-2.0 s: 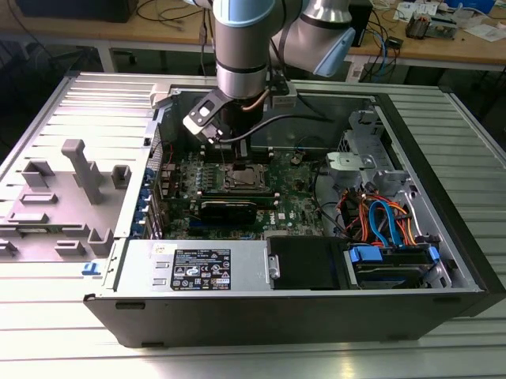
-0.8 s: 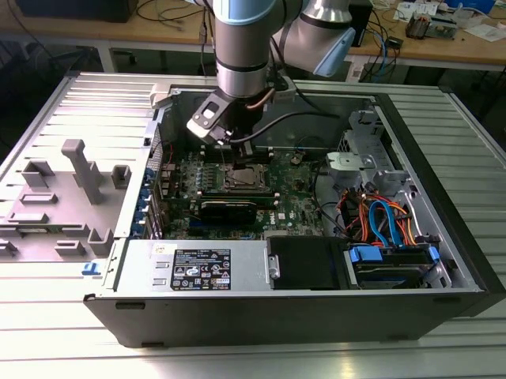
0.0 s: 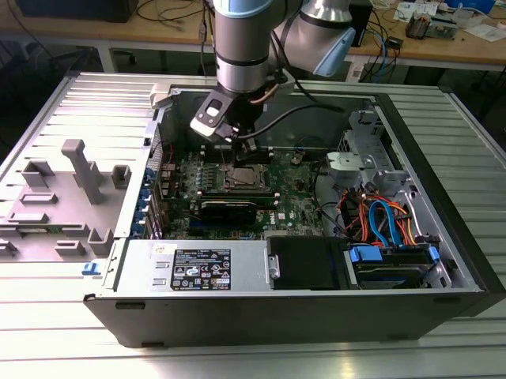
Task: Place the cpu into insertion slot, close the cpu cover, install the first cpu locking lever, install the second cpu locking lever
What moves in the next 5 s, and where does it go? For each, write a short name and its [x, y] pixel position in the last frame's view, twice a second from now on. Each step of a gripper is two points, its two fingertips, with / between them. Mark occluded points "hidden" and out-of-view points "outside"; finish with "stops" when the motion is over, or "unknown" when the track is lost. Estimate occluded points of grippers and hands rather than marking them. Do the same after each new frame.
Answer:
gripper: [239, 164]/[239, 164] [239, 164]/[238, 164] [234, 164]/[234, 164] [234, 163]/[234, 163] [234, 159]/[234, 159] [234, 159]/[234, 158] [234, 159]/[234, 158] [233, 159]/[233, 159] [228, 159]/[227, 159] [219, 158]/[219, 158] [218, 158]/[218, 158]

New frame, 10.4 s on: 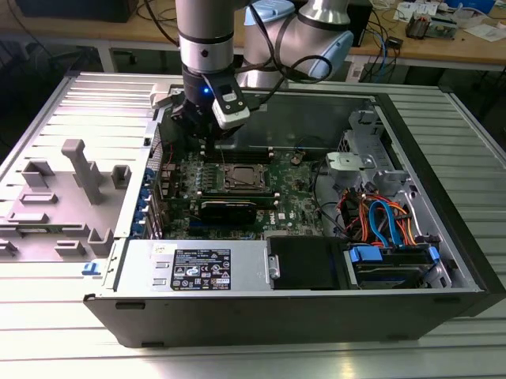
thin metal CPU locking lever: [223, 156] [223, 156] [223, 156] [223, 156] [224, 156] [225, 156] [231, 156] [238, 156] stops
gripper: [211, 152]/[211, 152] [211, 149]/[210, 149] [211, 146]/[211, 146] [213, 144]/[213, 144] [216, 144]/[215, 144] [221, 144]/[221, 144] [225, 146]/[225, 146] [229, 147]/[229, 147] [231, 149]/[231, 149] stops

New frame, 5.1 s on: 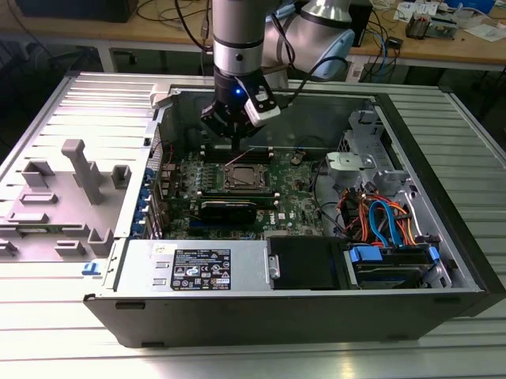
gripper: [235, 150]/[235, 150] [236, 151]/[236, 151] [237, 152]/[236, 152] [238, 152]/[237, 152] [239, 152]/[239, 152] [240, 153]/[240, 153] [242, 154]/[242, 154] [244, 154]/[243, 154] [246, 156]/[245, 156] [248, 158]/[248, 158] [250, 160]/[250, 160]

